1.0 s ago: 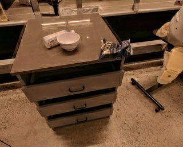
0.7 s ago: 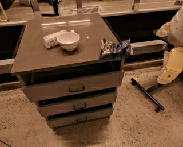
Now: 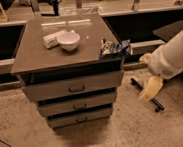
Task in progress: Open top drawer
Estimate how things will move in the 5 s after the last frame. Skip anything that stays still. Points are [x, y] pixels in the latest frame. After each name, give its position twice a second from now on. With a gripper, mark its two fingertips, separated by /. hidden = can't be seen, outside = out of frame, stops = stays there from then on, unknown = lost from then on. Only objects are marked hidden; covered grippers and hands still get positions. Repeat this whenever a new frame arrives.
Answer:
gray drawer with black handle: [73, 82] [73, 82] [73, 82] [73, 82] [73, 82] [73, 82] [73, 82] [73, 83] [74, 86] [74, 89] [75, 90]
robot gripper: [140, 60]/[141, 99] [136, 69]/[139, 107] [131, 69]/[136, 107] [112, 73]/[125, 105] [104, 73]/[116, 101] [100, 72]/[110, 96] [99, 73]/[106, 92] [99, 75]/[107, 95] [100, 79]/[109, 100] [102, 85]/[110, 101] [104, 87]/[114, 104]

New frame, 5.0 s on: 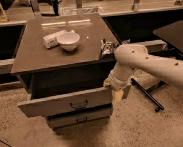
gray drawer with black handle: [75, 90] [75, 91] [75, 91] [75, 91] [75, 91] [75, 91] [75, 94] [75, 96] [76, 98] [76, 101] [77, 103]
robot gripper: [104, 87]/[114, 104] [104, 86]/[114, 104] [102, 81]/[107, 93] [100, 78]/[102, 84] [100, 81]/[101, 84] [101, 86]/[103, 88] [102, 90]/[104, 92] [103, 93]/[105, 95] [102, 99]/[105, 101] [103, 102]/[105, 103] [104, 105]/[106, 107]

